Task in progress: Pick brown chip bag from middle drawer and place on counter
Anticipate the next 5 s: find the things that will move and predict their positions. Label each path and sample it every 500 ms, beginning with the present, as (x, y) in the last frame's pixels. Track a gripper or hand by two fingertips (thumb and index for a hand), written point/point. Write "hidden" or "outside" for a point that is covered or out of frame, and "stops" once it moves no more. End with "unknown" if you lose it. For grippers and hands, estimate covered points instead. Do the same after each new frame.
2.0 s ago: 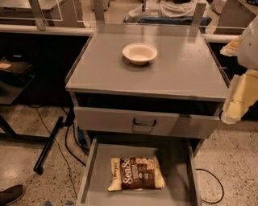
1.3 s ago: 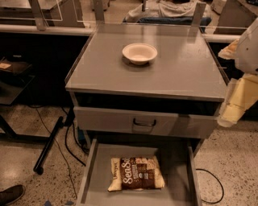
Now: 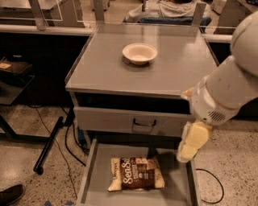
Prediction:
robot gripper with yellow fingers: (182, 160)/(182, 95) (172, 170)/(174, 110) (162, 181)/(166, 123) (145, 192)/(151, 142) (139, 196)/(146, 148) (143, 194)/(150, 150) (148, 189)/(156, 150) (145, 190)/(154, 150) (141, 188)/(151, 150) (141, 188)/(151, 153) (145, 190)/(154, 159)
human hand: outside outside outside outside outside (11, 156)/(1, 159) outside outside outside (11, 184)/(1, 188) (15, 183)/(2, 185)

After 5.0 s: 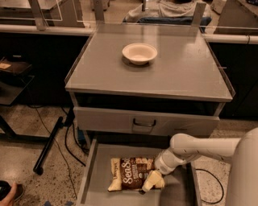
brown chip bag: (136, 174) (136, 174) (133, 175) (133, 175) (134, 174) (136, 174) (141, 173) (150, 173) (161, 171) (164, 169) (177, 166)
robot gripper with yellow fingers: (145, 190)/(154, 159) (146, 189)/(154, 162) (146, 184)/(151, 169) (147, 182)/(151, 170) (147, 179)/(151, 172) (148, 178)/(152, 173) (152, 178)/(156, 173) (162, 179)/(165, 173) (174, 179)/(177, 173) (178, 177)/(181, 171) (191, 175)/(194, 169)
human hand: (15, 183)/(2, 185) (9, 187)/(0, 186) outside outside outside outside outside outside outside outside outside

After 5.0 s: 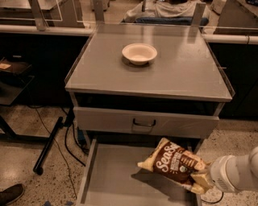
brown chip bag: (177, 166) (193, 160) (197, 155) (203, 149) (224, 126) (231, 107) (208, 101) (191, 85) (187, 78) (192, 74) (201, 66)
robot gripper with yellow fingers: (191, 175)/(194, 169) (210, 171)/(214, 165) (216, 168)/(220, 161) (223, 162)/(227, 155) outside outside (228, 113)/(231, 106) (208, 93)/(211, 87) (202, 84)/(205, 78) (206, 79)/(209, 73) (214, 69)/(216, 64)

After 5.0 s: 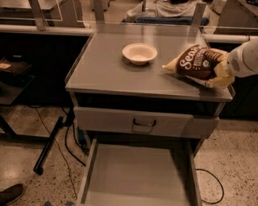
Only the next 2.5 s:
brown chip bag: (201, 66) (196, 64) stops
robot gripper with yellow fingers: (214, 69)/(216, 64) (208, 66)/(210, 60) (205, 66)/(208, 60) (205, 66)/(208, 60) (197, 71)/(203, 56) (188, 76)/(199, 51)

